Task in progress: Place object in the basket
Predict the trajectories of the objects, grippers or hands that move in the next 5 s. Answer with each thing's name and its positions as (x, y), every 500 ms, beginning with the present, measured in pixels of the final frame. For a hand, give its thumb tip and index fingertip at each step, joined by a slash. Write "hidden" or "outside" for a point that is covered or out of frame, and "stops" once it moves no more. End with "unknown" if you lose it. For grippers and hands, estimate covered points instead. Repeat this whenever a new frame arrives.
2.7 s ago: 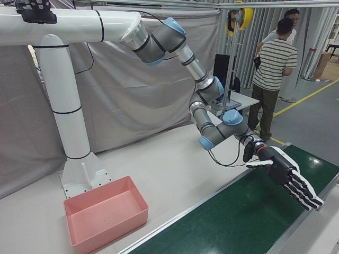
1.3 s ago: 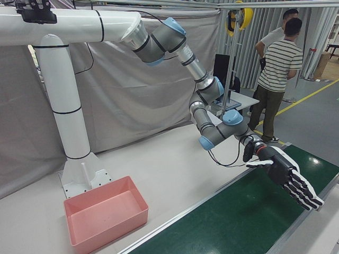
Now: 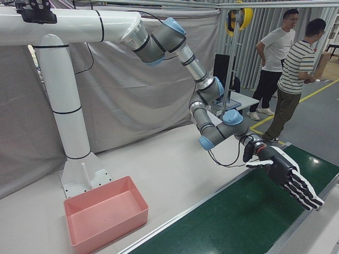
plastic drink bottle with yellow cap: hidden hidden hidden hidden hidden hidden hidden (149, 251) (156, 250) (164, 248) (170, 246)
five-fingered robot hand: (247, 165)/(323, 203) (247, 165)/(323, 203) (247, 165)/(323, 203) (247, 165)/(324, 203) (245, 167)/(321, 198) (243, 167)/(319, 198) (243, 166)/(318, 201) (243, 168)/(319, 205) (243, 168)/(319, 207) (241, 170)/(317, 210) (238, 173)/(313, 214)

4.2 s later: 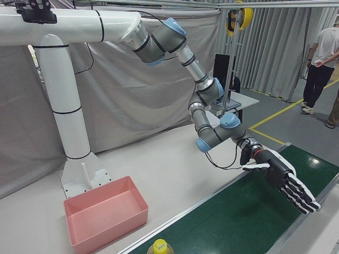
plastic drink bottle with yellow cap: (160, 249) (167, 247) (173, 245) (179, 244) (183, 241) (190, 239) (197, 237) (203, 235) (207, 233) (211, 231) (215, 229)
five-fingered robot hand: (243, 168)/(319, 207) (240, 171)/(315, 212) (237, 174)/(311, 217) (234, 178)/(307, 221) (234, 178)/(307, 221) (231, 178)/(307, 221) (228, 178)/(305, 221) (221, 184)/(298, 228) (215, 188)/(290, 236) (208, 191)/(282, 244) (201, 195)/(274, 252)

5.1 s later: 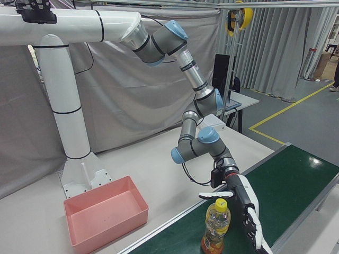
plastic drink bottle with yellow cap: (216, 228) (220, 225) (220, 222) (215, 217) (203, 212) (155, 198) (107, 184) (101, 180) (102, 178) (100, 182) (91, 201)
five-fingered robot hand: (199, 196)/(272, 253) (194, 199)/(263, 253) (192, 203)/(248, 246) (194, 208)/(225, 230) (187, 209)/(197, 214) (141, 191)/(144, 200) (95, 172)/(91, 187) (93, 164)/(84, 178) (99, 158)/(83, 170) (102, 154)/(81, 169) (99, 155)/(76, 187)

